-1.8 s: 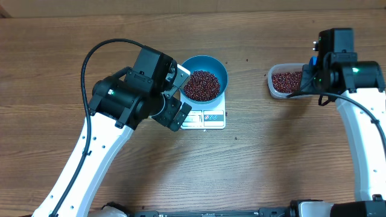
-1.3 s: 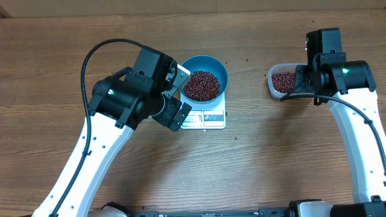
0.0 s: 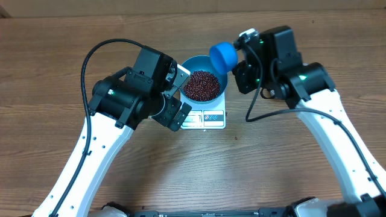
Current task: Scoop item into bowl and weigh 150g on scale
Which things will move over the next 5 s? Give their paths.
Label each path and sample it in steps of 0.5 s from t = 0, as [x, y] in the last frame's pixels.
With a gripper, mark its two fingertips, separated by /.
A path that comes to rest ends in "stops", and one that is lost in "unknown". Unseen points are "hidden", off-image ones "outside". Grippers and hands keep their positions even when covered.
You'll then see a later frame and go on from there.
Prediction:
blue plastic measuring scoop: [229, 61] [220, 70] [213, 75] [209, 78] [206, 79] [208, 76] [212, 71] [214, 69] [216, 68] stops
robot's right gripper: [235, 71]/[235, 71] [224, 78]/[224, 78] [219, 81]/[219, 81] [217, 87]/[217, 87] [212, 91]/[212, 91] [216, 88]/[216, 88] [218, 81]/[218, 81] [221, 76]/[222, 76] [224, 77]/[224, 77] [224, 77]/[224, 77] [223, 80]/[223, 80]

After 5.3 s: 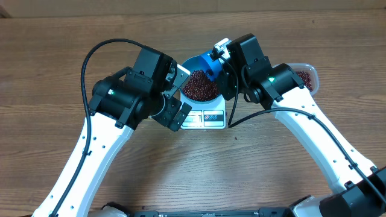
robot's right gripper: [223, 77]/[223, 77] [223, 77]/[223, 77] [223, 78]/[223, 78] [223, 79]/[223, 79] [223, 79]/[223, 79] [223, 80]/[223, 80] [223, 81]/[223, 81] [221, 83]/[221, 83] [234, 75]/[234, 75] stops

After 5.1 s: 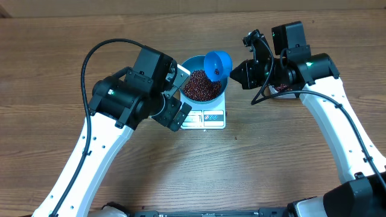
blue plastic measuring scoop: [223, 67] [217, 72] [213, 75] [215, 74] [214, 75] [218, 71] [247, 59] [279, 50] hidden hidden [289, 69]
robot's right gripper: [234, 75]/[234, 75] [233, 75]/[233, 75] [221, 83]/[221, 83] [222, 83]/[222, 83] [222, 84]/[223, 84] [229, 79]/[229, 79] [252, 68]/[252, 68] [311, 73]/[311, 73] [326, 76]/[326, 76] [317, 80]/[317, 80] [289, 80]/[289, 80]

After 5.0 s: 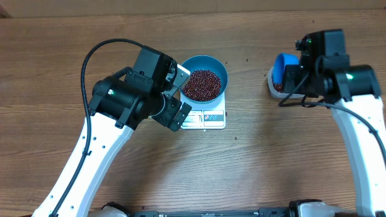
blue plastic measuring scoop: [289, 69] [270, 101] [259, 123] [263, 129] [266, 136] stops
robot's right gripper: [289, 80]/[289, 80] [278, 105]/[278, 105] [267, 127]/[267, 127] [260, 128]/[272, 133] [271, 122]/[299, 133] [250, 151]/[278, 136] [249, 154]/[277, 138] [246, 134]/[274, 116] [247, 142]/[275, 121] [248, 140]/[276, 122] [249, 138]/[278, 122]

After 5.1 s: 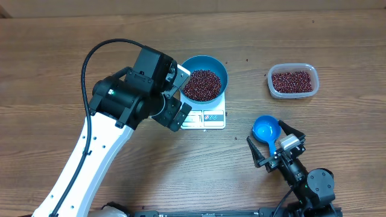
robot's left gripper: [155, 95]/[184, 114] [155, 96]/[184, 115] [107, 122]/[145, 131] [103, 138]/[132, 133] [101, 128]/[128, 123] stops

